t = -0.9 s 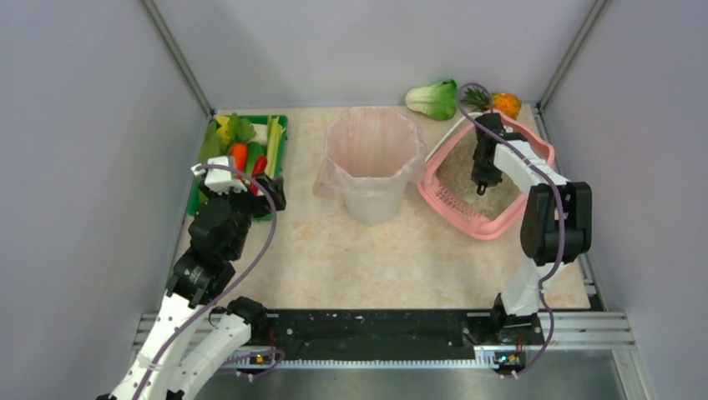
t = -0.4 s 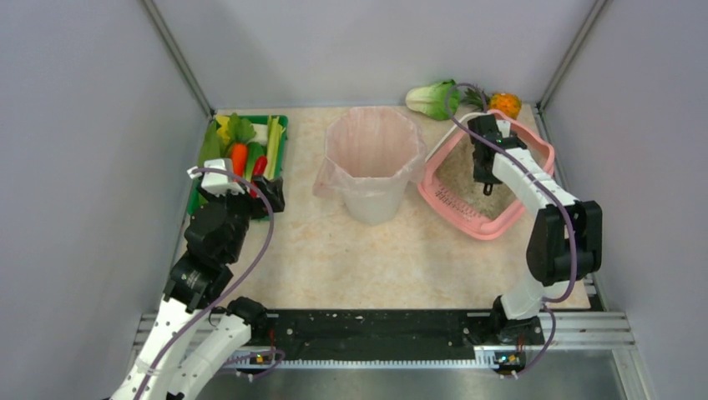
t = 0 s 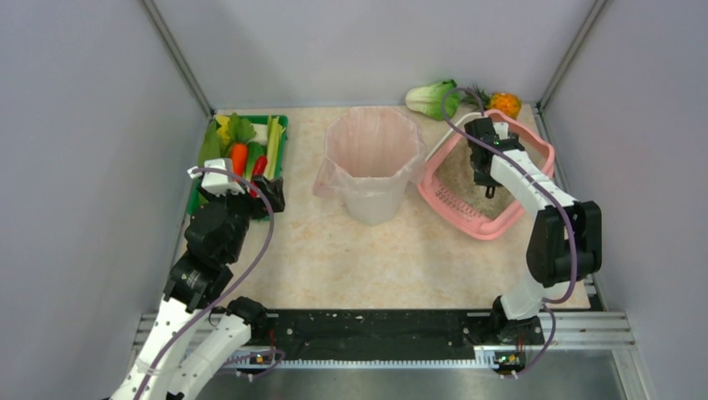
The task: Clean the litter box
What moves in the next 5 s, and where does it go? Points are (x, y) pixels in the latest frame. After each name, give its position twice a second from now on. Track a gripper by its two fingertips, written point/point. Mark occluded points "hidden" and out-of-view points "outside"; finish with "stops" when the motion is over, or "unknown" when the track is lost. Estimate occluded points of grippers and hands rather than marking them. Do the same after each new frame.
black slotted litter scoop: (488, 160) (490, 158) (495, 157) (492, 143) (474, 119) (425, 117) (376, 137) (365, 138) (374, 129) (378, 130) (393, 130)
robot's right gripper: (491, 184)/(497, 184) (488, 183)/(494, 184) (493, 186)/(500, 186) (502, 172)/(509, 170) (496, 148)/(504, 145) (449, 138)/(455, 132) (403, 165)/(408, 159) (394, 174)/(400, 172) (381, 166)/(385, 166) (396, 161)/(401, 158) (432, 157)/(438, 151)

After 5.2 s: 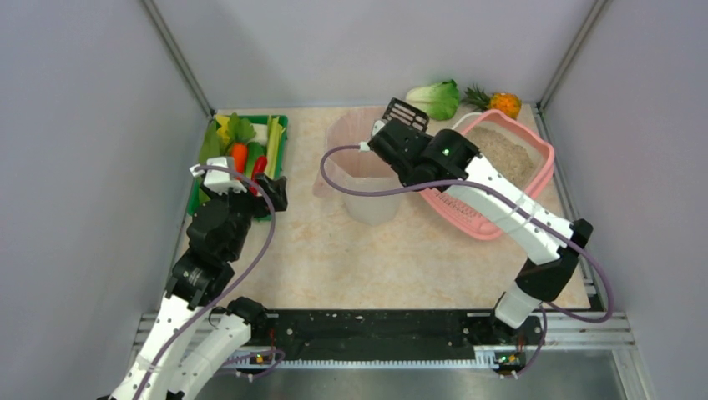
black slotted litter scoop: (400, 129) (398, 129) (396, 128) (395, 126) (398, 120) (400, 114) (414, 120) (445, 136) (476, 151) (487, 171) (483, 174)
robot's right gripper: (445, 149)/(448, 142) (432, 129)/(432, 122) (435, 132)/(434, 125) (430, 134)/(428, 128) (429, 131)/(427, 125) (440, 125)/(440, 118) (435, 146)/(438, 139) (481, 142)/(488, 139) (491, 177)/(498, 178) (481, 198)/(487, 199) (473, 196)/(482, 199)

